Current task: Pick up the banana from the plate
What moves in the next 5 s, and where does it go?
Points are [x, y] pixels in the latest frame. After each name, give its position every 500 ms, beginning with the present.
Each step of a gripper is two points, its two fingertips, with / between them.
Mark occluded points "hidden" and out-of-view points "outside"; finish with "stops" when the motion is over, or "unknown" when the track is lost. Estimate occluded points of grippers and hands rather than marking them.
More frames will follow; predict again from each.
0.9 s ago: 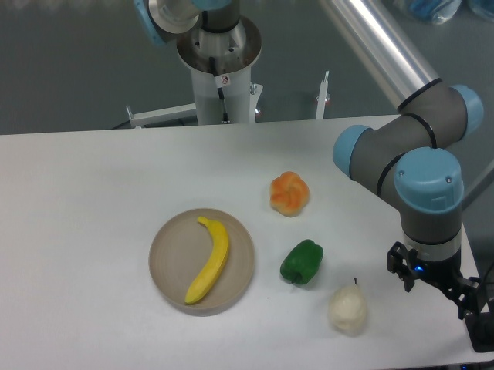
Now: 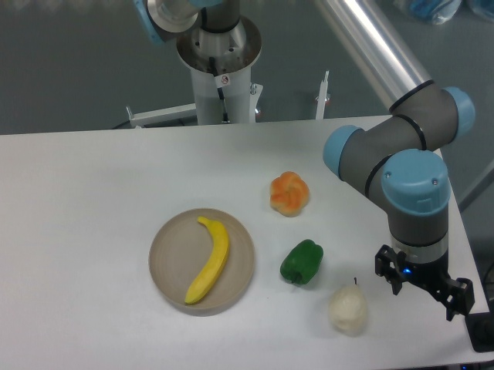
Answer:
gripper: [456, 316]/[405, 291] [421, 303]/[367, 286] [356, 254]/[306, 241] [320, 265]/[271, 250] [280, 264]/[234, 253] [253, 255]/[213, 243] [241, 260]/[202, 248] [238, 262]/[200, 250] [231, 263]/[208, 256] [229, 263]/[211, 258] [226, 263]/[213, 259]

